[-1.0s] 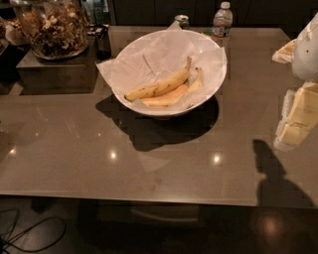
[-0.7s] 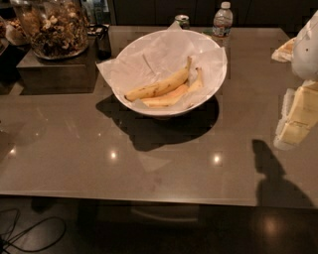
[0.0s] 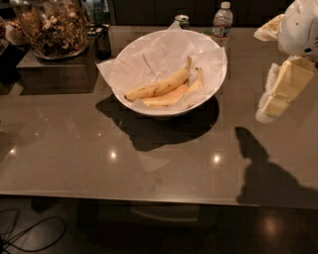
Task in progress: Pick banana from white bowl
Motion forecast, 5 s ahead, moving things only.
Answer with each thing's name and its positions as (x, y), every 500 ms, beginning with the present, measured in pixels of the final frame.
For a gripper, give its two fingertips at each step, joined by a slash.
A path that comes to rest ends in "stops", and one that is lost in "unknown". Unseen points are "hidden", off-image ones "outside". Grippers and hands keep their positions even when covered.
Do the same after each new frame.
robot gripper: (255, 35)/(262, 119) (227, 26)/(236, 100) (199, 17)/(210, 81) (179, 15)/(190, 66) (164, 25)/(176, 67) (149, 35)/(163, 74) (146, 44)/(159, 79) (142, 54)/(154, 84) (141, 61)/(153, 89) (140, 67)/(150, 94) (139, 69)/(149, 95)

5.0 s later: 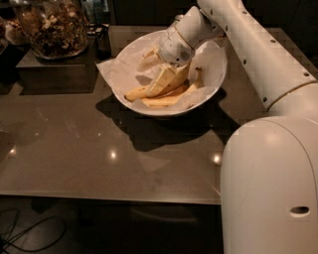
spotted yellow banana: (161, 86) (161, 86) (161, 85) (161, 85) (160, 83) (166, 79) (173, 75) (182, 71) (190, 67) (187, 63) (185, 58)
white bowl with paper liner: (168, 73) (168, 73) (168, 73) (168, 73) (167, 73) (167, 73) (169, 73) (172, 74) (176, 75) stops
orange-yellow banana: (174, 96) (174, 96) (174, 96) (174, 96) (172, 96) (171, 95) (170, 96) (168, 97) (165, 98) stops
robot gripper: (139, 69)/(149, 95) (139, 69)/(149, 94) (139, 73)/(149, 96) (140, 78)/(148, 96) (142, 79)/(145, 94) (147, 71)/(151, 88) (159, 65)/(161, 83) (174, 58)/(174, 79) (189, 52)/(186, 74) (187, 45)/(184, 69) (184, 38)/(181, 63)

